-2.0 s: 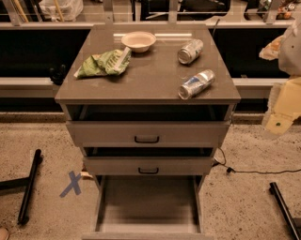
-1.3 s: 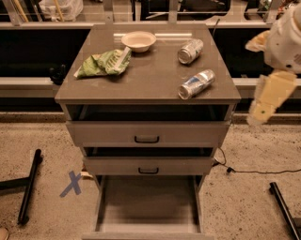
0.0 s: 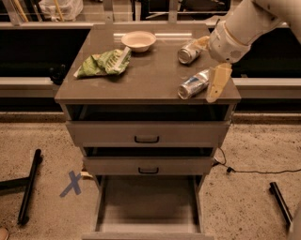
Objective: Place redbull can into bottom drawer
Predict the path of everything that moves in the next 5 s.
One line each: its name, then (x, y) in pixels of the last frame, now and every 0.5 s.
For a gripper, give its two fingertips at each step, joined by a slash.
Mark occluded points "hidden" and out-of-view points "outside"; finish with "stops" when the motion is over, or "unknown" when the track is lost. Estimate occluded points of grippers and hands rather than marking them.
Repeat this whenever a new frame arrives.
red bull can: (197, 84) (197, 84) (197, 84) (197, 84) (197, 84) (198, 83) (202, 78) (204, 79) (206, 79) (197, 105) (188, 131)
robot gripper: (194, 45)/(210, 101) (186, 49)/(204, 102) (182, 56)/(201, 105) (181, 60)/(200, 107) (183, 69)/(198, 104) (187, 76)/(196, 99) (193, 70)/(200, 90) (194, 69)/(201, 91) (196, 68)/(202, 92) (188, 95)/(191, 117) (180, 122)/(181, 141)

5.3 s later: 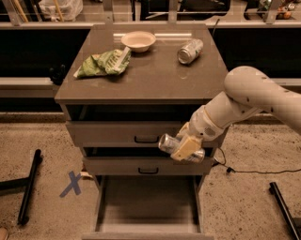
red bull can: (182, 149) (179, 150) (171, 156) (165, 167) (158, 179) (156, 183) (156, 185) (156, 190) (155, 195) (155, 197) (158, 199)
robot gripper: (175, 140)/(174, 158) (172, 142)/(171, 159) (166, 147)/(163, 164) (160, 159)/(156, 174) (153, 171)/(149, 184) (152, 176)/(148, 188) (151, 178)/(147, 190) (151, 183)/(147, 194) (150, 187)/(146, 198) (150, 190)/(146, 200) (152, 192)/(149, 202)

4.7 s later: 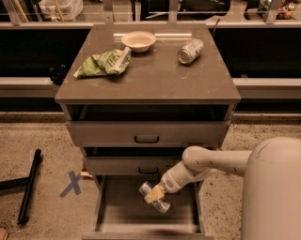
red bull can: (155, 197) (159, 200) (165, 203) (164, 202) (163, 202) (164, 203) (166, 206) (156, 213) (146, 221) stops
robot gripper: (150, 190)/(146, 201) (154, 193)/(151, 203) (160, 196)/(157, 204) (160, 195)/(156, 203) (159, 194)/(156, 202) (160, 195)/(157, 203) (159, 197)/(157, 205) (158, 201)/(156, 207) (158, 205)/(156, 209) (162, 207)/(161, 211) (167, 210)/(167, 213)

